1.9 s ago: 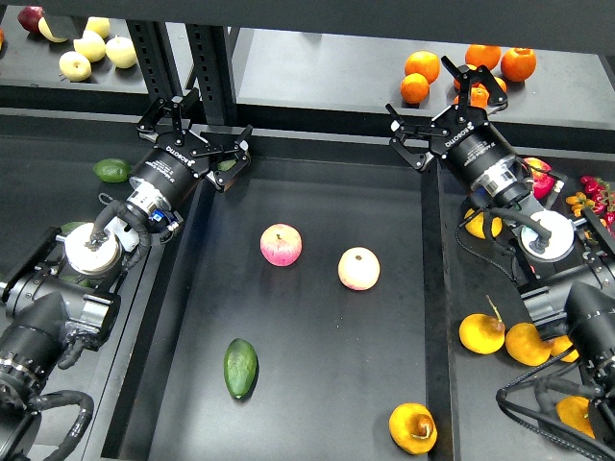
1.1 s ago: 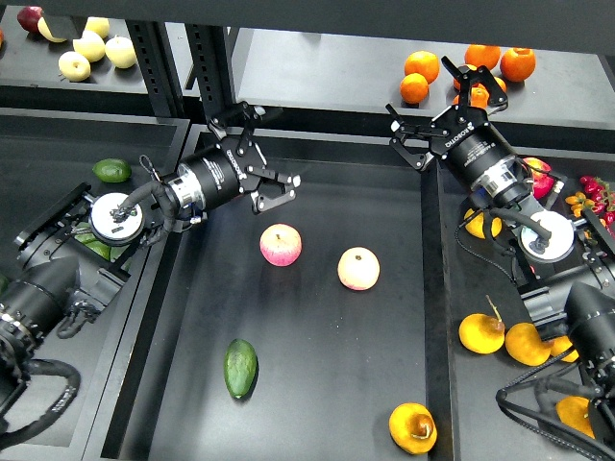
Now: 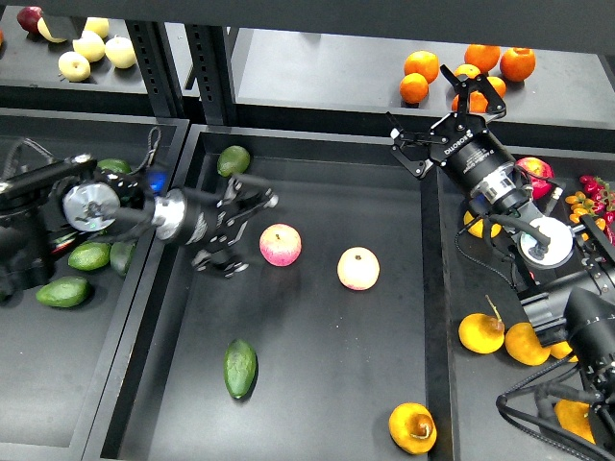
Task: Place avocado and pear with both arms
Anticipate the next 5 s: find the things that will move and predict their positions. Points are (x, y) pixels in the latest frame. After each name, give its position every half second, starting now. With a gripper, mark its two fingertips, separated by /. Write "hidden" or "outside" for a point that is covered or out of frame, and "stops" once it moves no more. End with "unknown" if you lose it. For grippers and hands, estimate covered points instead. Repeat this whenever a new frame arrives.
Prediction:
elongated green avocado: (240, 368) (240, 368) (240, 368) (240, 368) (240, 368) (240, 368) (240, 368) (240, 368) (236, 361) (253, 328) (234, 284)
robot's left gripper: (252, 234)/(221, 274) (247, 263)/(209, 295) (239, 300)/(198, 330) (242, 322)/(199, 348) (249, 345)/(204, 368) (250, 356)/(205, 380) (251, 363)/(206, 387) (249, 378)/(213, 395) (236, 364)/(217, 373) (253, 336)/(249, 339) (201, 274)/(198, 277)
robot's right gripper: (446, 70)/(395, 111) (447, 70)/(395, 111) (447, 76)/(396, 116) (447, 78)/(396, 118) (448, 78)/(397, 118) (448, 78)/(397, 118) (448, 78)/(397, 117) (448, 77)/(397, 117) (448, 81)/(397, 120) stops

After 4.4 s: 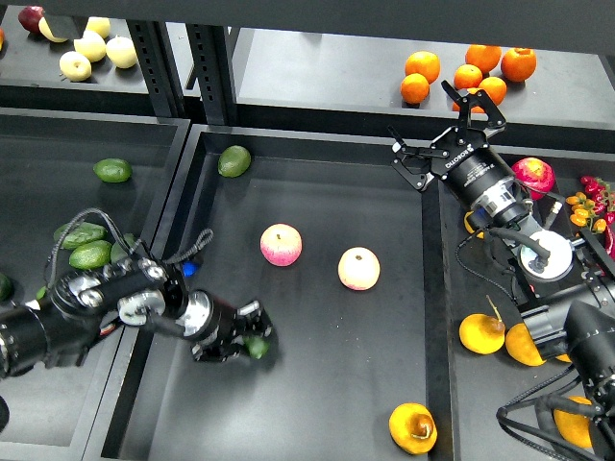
elongated green avocado: (254, 334) (246, 289) (151, 251) (119, 250) (64, 251) (34, 262) (15, 280) (0, 297) (3, 313) (7, 328) (11, 335)
robot's left gripper: (249, 345)/(245, 347) (214, 279)/(211, 283) (139, 253)/(136, 257) (99, 252)/(95, 257) (58, 255)/(54, 261) (26, 270)/(22, 276) outside outside outside outside (6, 339)/outside

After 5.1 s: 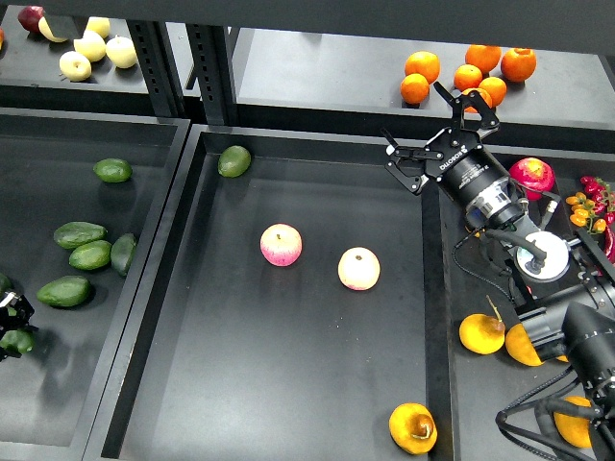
elongated green avocado: (12, 337) (21, 341) (24, 346) (24, 343) (24, 343) (24, 343) hidden hidden hidden hidden hidden
robot's left gripper: (8, 339)/outside (19, 335)/outside (34, 318)/(8, 358) (86, 264)/(76, 307) (174, 204)/(180, 249) (194, 159)/(216, 205) (233, 139)/(267, 180) (201, 127)/(243, 162) (188, 132)/(234, 164) (187, 141)/(233, 172) (186, 143)/(232, 174)
robot's right gripper: (440, 86)/(390, 126) (440, 87)/(390, 127) (440, 87)/(390, 127) (440, 89)/(391, 129) (441, 91)/(391, 131) (441, 91)/(391, 131) (440, 91)/(391, 131) (438, 91)/(390, 132) (387, 111)/(351, 158) (338, 171)/(330, 231) (386, 237)/(392, 295)

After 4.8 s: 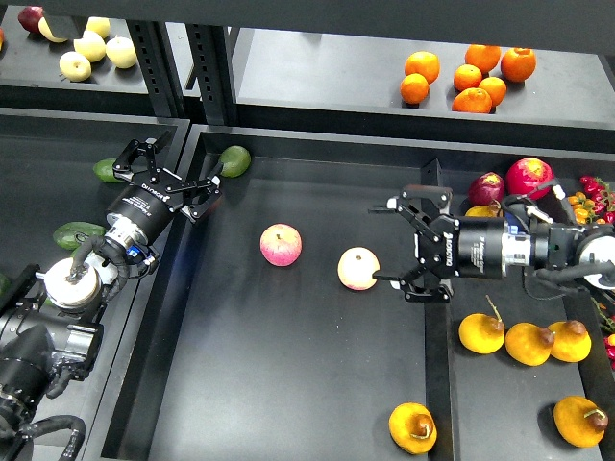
yellow pear: (413, 428) (413, 428) (413, 428) (413, 428) (413, 428) (413, 428) (412, 428) (407, 421) (393, 400) (392, 382) (441, 370)
robot's right gripper: (379, 211)/(380, 270) (414, 301)/(435, 355) (439, 348)/(471, 396) (425, 381)/(460, 428) (422, 399)/(456, 446) (415, 401)/(445, 442) (415, 402)/(441, 437) (413, 402)/(424, 417) (405, 384)/(406, 386) (400, 329)/(401, 331) (482, 319)/(483, 322)

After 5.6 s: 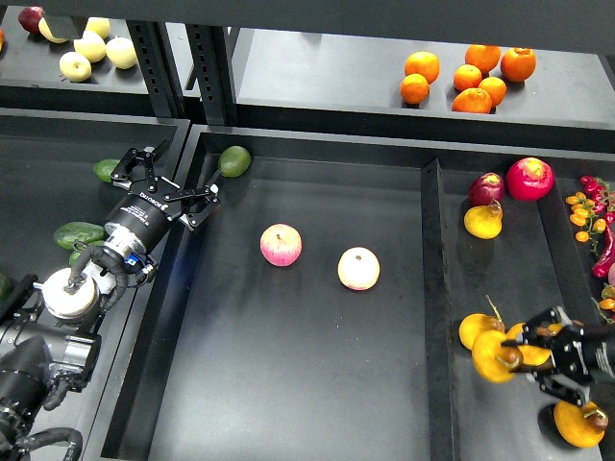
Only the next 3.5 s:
yellow pear: (496, 356) (498, 401) (496, 420) stops
robot's left gripper: (185, 152)/(230, 182) (185, 150)/(231, 181) (184, 152)/(230, 183) (184, 152)/(230, 183) (183, 159)/(228, 189) (181, 170)/(226, 200) (179, 178)/(225, 208) (184, 171)/(229, 202)
robot's right gripper: (520, 370)/(521, 374) (523, 402)/(524, 409) (516, 404)/(520, 425) (517, 392)/(528, 444) (539, 355)/(543, 412) (522, 262)/(499, 310) (483, 219)/(448, 262) (402, 182)/(364, 224)

